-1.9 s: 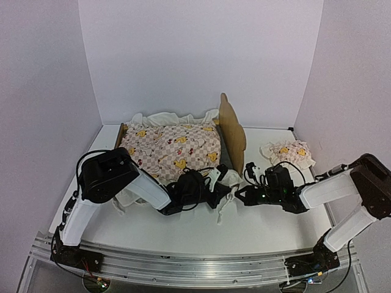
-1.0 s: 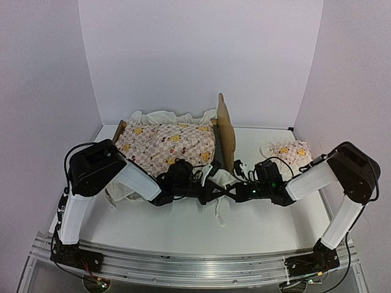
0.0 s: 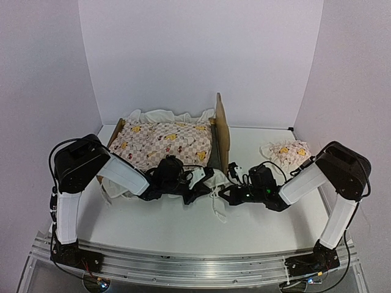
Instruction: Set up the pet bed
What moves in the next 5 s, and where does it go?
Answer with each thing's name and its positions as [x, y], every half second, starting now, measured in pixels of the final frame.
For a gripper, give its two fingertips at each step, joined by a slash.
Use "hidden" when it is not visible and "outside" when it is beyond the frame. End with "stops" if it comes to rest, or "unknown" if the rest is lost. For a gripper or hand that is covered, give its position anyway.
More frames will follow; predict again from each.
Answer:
robot's left gripper: [208, 190]/[209, 191] [209, 188]/[209, 189] [211, 183]/[212, 187] [212, 186]/[212, 186] [213, 184]/[213, 184] [209, 188]/[210, 191] [197, 189]/[198, 198] [195, 189]/[195, 192] [195, 184]/[196, 188] [199, 184]/[200, 189] [201, 186]/[201, 190]
robot's right gripper: [219, 193]/[219, 193] [218, 190]/[218, 190] [219, 186]/[219, 186] [220, 186]/[220, 186] [211, 185]/[211, 185] [204, 187]/[204, 187] stops

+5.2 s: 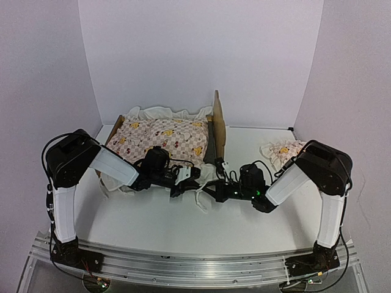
wooden pet bed frame: [168, 145] [168, 145] [167, 145] [168, 145] [168, 145] [168, 145] [168, 145] [168, 145] [175, 146] [198, 152] [199, 153]
large ruffled duck-print mattress: [159, 149] [159, 149] [159, 149] [159, 149] [159, 149] [159, 149] [159, 149] [159, 150] [165, 152] [186, 158] [188, 159]
robot's left gripper: [200, 187]/[200, 187] [202, 188]/[202, 188] [202, 187]/[202, 187] [198, 183]/[198, 184] [191, 183]/[191, 183] [189, 187]/[189, 187] [186, 188]/[180, 203] [126, 120]/[136, 129] [117, 123]/[126, 129] [128, 118]/[136, 125] [148, 127]/[156, 134]
robot's right gripper: [202, 187]/[202, 187] [204, 202]/[211, 197] [207, 205]/[208, 205] [243, 181]/[243, 181] [250, 171]/[250, 171] [246, 179]/[246, 179] [239, 186]/[252, 185] [221, 114]/[236, 119] [229, 133]/[237, 133] [261, 110]/[278, 109] [221, 141]/[233, 138]

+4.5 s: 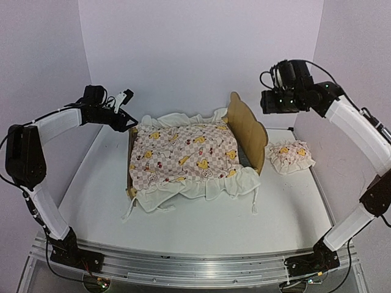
small ruffled duck-print pillow: [288, 156] [288, 156] [288, 156] [288, 156] [288, 156] [288, 156] [288, 156] [288, 156] [288, 156] [291, 130] [294, 98]
robot's left gripper: [129, 117]/[138, 124] [148, 128]/[155, 135] [151, 139]/[151, 139] [145, 132]/[145, 132] [139, 119]/[143, 129] [151, 171]/[144, 185] [143, 188]/[143, 188] [141, 191]/[139, 194] [141, 191]/[136, 198] [141, 172]/[132, 189] [130, 140]/[138, 154]
robot's right gripper: [260, 104]/[277, 104] [222, 146]/[234, 142] [234, 158]/[237, 157] [246, 147]/[246, 147] [230, 139]/[241, 135] [213, 124]/[227, 121] [223, 138]/[235, 136] [212, 122]/[225, 121] [295, 93]/[311, 101] [291, 147]/[297, 151] [300, 100]/[301, 100]

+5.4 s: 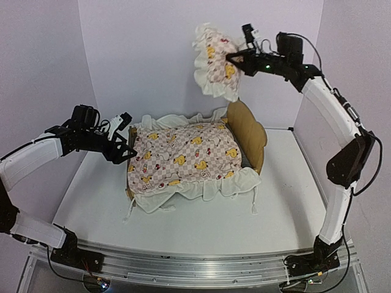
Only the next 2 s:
small ruffled duck-print pillow: [218, 63] [222, 112] [224, 132] stops
robot's left gripper: [126, 142]/[136, 154] [125, 143]/[135, 155] [124, 141]/[135, 153] [94, 135]/[111, 135] [80, 173]/[99, 170]
robot's right gripper: [229, 58]/[229, 58] [227, 115]/[227, 114] [224, 115]/[237, 102] [286, 72]/[309, 71] [306, 182]/[328, 185]

